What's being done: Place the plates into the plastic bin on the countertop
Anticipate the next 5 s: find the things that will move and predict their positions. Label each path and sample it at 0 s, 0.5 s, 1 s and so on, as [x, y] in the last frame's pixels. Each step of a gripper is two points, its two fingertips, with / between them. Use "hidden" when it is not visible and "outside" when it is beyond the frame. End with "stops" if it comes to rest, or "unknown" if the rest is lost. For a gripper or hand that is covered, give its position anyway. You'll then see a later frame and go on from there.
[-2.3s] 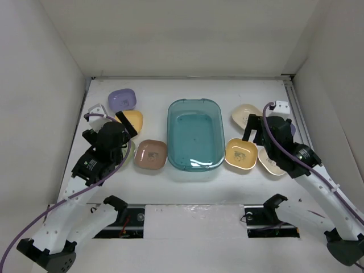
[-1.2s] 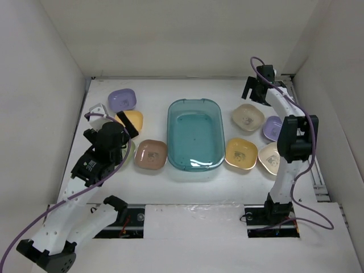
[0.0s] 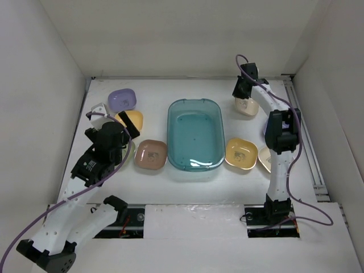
cream square plate: [247, 105] [229, 105] [197, 125] [198, 137] [198, 137] [198, 137] [198, 137] [198, 137] [198, 137] hidden hidden
brown square plate: [151, 155] [151, 155] [151, 155] [151, 155] [151, 155] [151, 155] [151, 148] [149, 121] [193, 117] [196, 135] [195, 135]
robot's left gripper: [109, 134]/[131, 123] [107, 135]/[129, 123] [110, 137]/[128, 123] [133, 164]/[148, 150] [137, 168]/[145, 158] [140, 166]/[141, 165] [135, 160]/[136, 160] [126, 131]/[126, 130] [172, 119]/[173, 119] [178, 132]/[185, 130] [173, 130]/[192, 124]
robot's right gripper: [234, 97]/[234, 97] [207, 81]/[207, 81] [184, 125]/[184, 125] [174, 129]/[189, 127] [174, 123]/[190, 121] [178, 125]/[194, 122] [181, 123]/[197, 121] [190, 119]/[206, 117] [235, 124]/[251, 128] [234, 142]/[248, 146] [227, 137]/[240, 142]

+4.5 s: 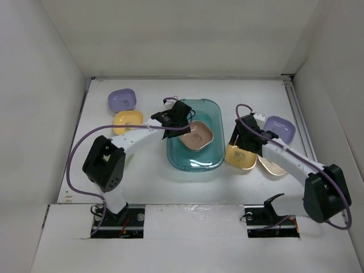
yellow square plate: [241, 154] [241, 154] [247, 147] [233, 129] [204, 126] [195, 134] [194, 135] [194, 135] [194, 135] [194, 135] hidden
purple square plate: [279, 130] [279, 130] [279, 130] [279, 130] [279, 130] [279, 130] [279, 130] [279, 131] [277, 129] [234, 114] [199, 122]
cream square plate: [276, 159] [276, 159] [301, 165] [316, 169] [315, 169] [315, 169] hidden hidden [315, 169] stops
robot's left gripper: [177, 133]/[186, 130] [172, 130]/[192, 124] [170, 129]/[190, 123] [164, 131]/[183, 124] [136, 129]/[154, 116] [114, 132]/[131, 117] [120, 131]/[138, 118] [125, 132]/[143, 120] [126, 136]/[144, 125] [119, 143]/[134, 128] [110, 152]/[122, 134]
robot's right gripper: [234, 142]/[248, 146] [227, 136]/[239, 141] [234, 137]/[234, 137] [227, 113]/[227, 113] [188, 113]/[188, 113] [170, 127]/[184, 126] [238, 99]/[255, 106] [267, 120]/[280, 128] [265, 128]/[266, 128] [222, 110]/[222, 110] [183, 131]/[183, 131]

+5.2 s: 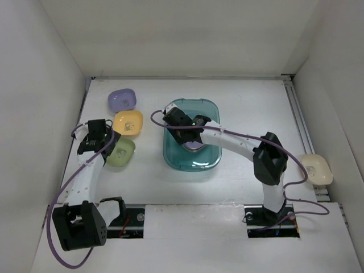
green square plate: [118, 151] [118, 151] [121, 151] [119, 133] [182, 97] [189, 117] [194, 135] stops
cream square plate: [315, 169] [315, 169] [315, 169] [315, 169] [315, 169] [315, 169] [315, 169] [315, 169] [315, 169] [315, 169] [303, 165]
robot's left gripper: [104, 157]/[115, 139] [115, 172]/[124, 155] [118, 167]/[118, 166] [117, 151]/[117, 150] [170, 111]/[171, 111] [185, 135]/[186, 134] [184, 147]/[199, 133] [184, 137]/[201, 124] [181, 143]/[199, 133] [176, 140]/[194, 130] [170, 143]/[187, 132]
robot's right gripper: [181, 138]/[188, 133] [172, 125]/[191, 114] [181, 127]/[200, 115] [188, 120]/[208, 110] [232, 98]/[255, 98] [273, 111]/[294, 122] [282, 140]/[298, 154] [290, 147]/[303, 162] [298, 147]/[310, 163] [297, 150]/[305, 162] [290, 152]/[292, 155]

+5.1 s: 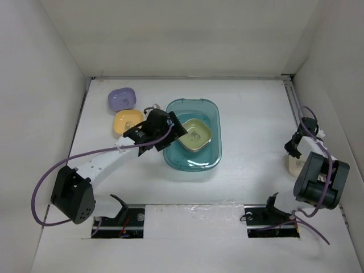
cream square plate: [301, 164] [257, 122] [204, 124] [194, 131] [194, 135] [194, 135] [194, 135] [194, 135] hidden hidden hidden
yellow square plate: [128, 123] [128, 123] [128, 123] [128, 123] [129, 123] [132, 121] [139, 99] [190, 121] [194, 133] stops
robot's left gripper: [170, 143]/[187, 132] [139, 137]/[152, 122] [111, 141]/[121, 124] [117, 146]/[127, 129] [122, 139]/[126, 130] [124, 141]/[125, 140] [132, 104]/[132, 103] [180, 129]/[180, 129] [138, 113]/[149, 96] [105, 119]/[113, 102] [107, 117]/[113, 105]
robot's right gripper: [289, 152]/[289, 153] [246, 108]/[246, 108] [179, 106]/[179, 106] [172, 123]/[181, 121] [165, 121]/[179, 118] [171, 121]/[186, 118] [202, 117]/[217, 117] [245, 104]/[261, 109] [243, 109]/[259, 112] [238, 114]/[253, 116] [245, 114]/[261, 116]

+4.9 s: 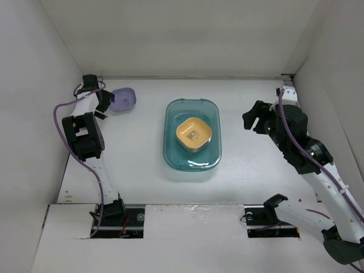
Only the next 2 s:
purple square plate: [122, 100] [121, 101] [165, 60] [202, 111] [196, 124]
robot's left gripper: [106, 116]/[112, 103] [115, 113]/[116, 112] [151, 75]/[152, 75] [186, 117]/[187, 117] [179, 126]/[181, 125]
robot's right gripper: [244, 114]/[260, 116] [251, 113]/[267, 115] [259, 113]/[275, 116] stops

